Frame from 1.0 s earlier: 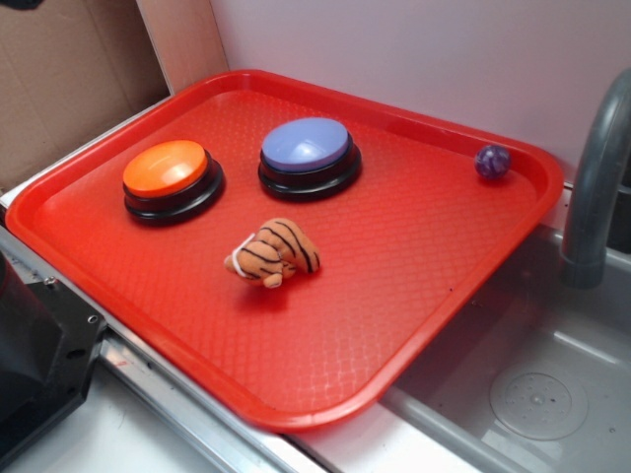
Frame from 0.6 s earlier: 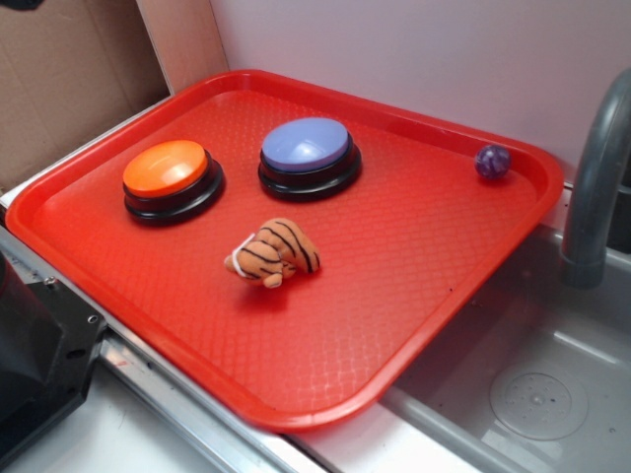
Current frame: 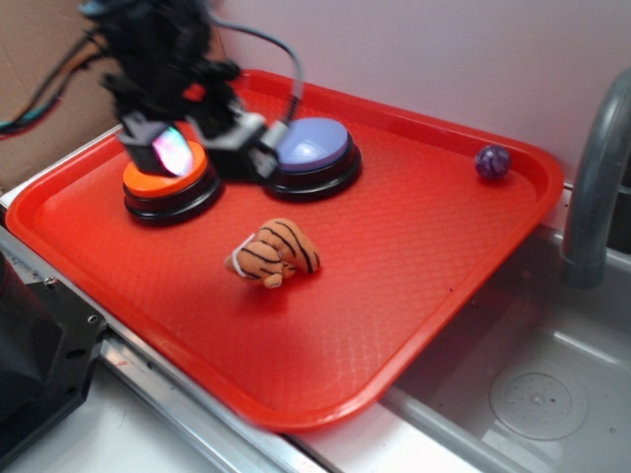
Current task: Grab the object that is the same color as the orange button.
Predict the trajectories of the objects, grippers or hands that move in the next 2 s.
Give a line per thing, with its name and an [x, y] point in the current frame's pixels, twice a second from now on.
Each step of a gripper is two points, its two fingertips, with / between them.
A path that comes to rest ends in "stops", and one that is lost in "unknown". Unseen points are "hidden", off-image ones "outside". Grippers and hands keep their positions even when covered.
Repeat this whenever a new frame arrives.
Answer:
orange striped plush tiger: [273, 253] [273, 253] [273, 253] [271, 238] [136, 99]
robot's right gripper: [186, 185]/[253, 191] [226, 219]/[294, 229] [256, 258]/[324, 273] [281, 272]/[329, 288] [154, 122]/[196, 141]

